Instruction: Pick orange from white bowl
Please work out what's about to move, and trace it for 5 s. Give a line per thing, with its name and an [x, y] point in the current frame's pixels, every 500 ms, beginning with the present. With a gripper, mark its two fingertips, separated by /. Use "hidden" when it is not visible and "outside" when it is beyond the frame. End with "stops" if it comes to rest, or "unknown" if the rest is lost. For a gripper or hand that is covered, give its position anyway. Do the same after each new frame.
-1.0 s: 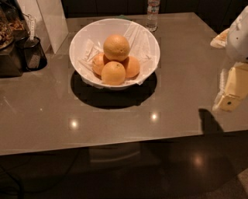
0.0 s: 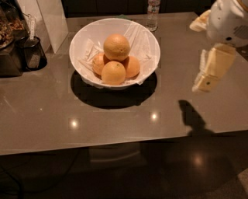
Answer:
robot gripper: [195, 90]/[191, 27] [175, 80]/[169, 17] [175, 79]/[170, 16] [157, 70]/[147, 10] [145, 66]/[133, 8] [134, 63]/[120, 10] [129, 61]/[115, 13] [130, 61]/[117, 16] [130, 63]/[118, 19] [127, 63]/[115, 22] [121, 64]/[110, 28]

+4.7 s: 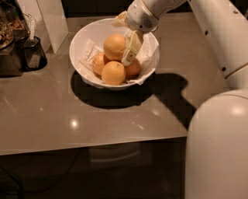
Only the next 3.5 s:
orange: [117, 48] [117, 48] [116, 48] [116, 47] [117, 47] [119, 47] [121, 44] [122, 40]
robot gripper: [124, 63]/[112, 23] [119, 64]/[109, 30] [117, 63]/[108, 33] [115, 62]/[108, 35] [116, 61]/[109, 36] [118, 60]/[111, 35] [119, 59]/[111, 31] [120, 57]/[111, 27]

